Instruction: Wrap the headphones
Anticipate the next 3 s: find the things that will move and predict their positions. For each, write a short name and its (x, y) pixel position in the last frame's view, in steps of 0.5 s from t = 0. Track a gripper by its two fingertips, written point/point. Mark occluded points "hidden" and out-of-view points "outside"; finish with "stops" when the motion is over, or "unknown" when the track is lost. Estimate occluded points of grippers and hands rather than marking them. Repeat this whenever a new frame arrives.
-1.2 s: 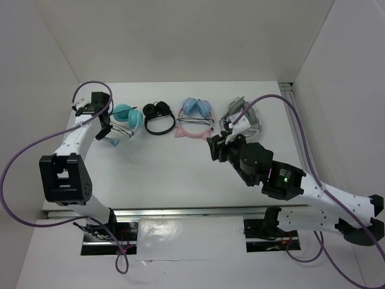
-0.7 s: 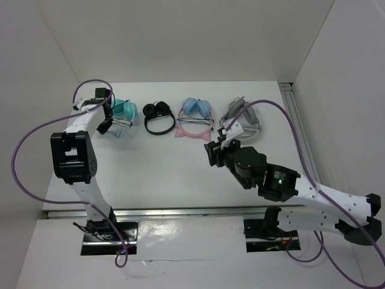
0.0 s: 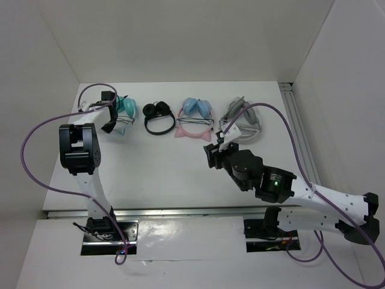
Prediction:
robot's left gripper: (105, 131)/(106, 130) (106, 140)/(112, 129) (100, 130)/(109, 113) (101, 124)/(114, 107) (102, 162)/(121, 163) (101, 179)/(120, 181) (98, 180)/(117, 181)
robot's right gripper: (204, 146)/(217, 140) (208, 144)/(221, 138) (207, 145)/(220, 139) (205, 148)/(227, 138) (234, 158)/(251, 148) (245, 170)/(257, 159) (242, 170)/(255, 160)

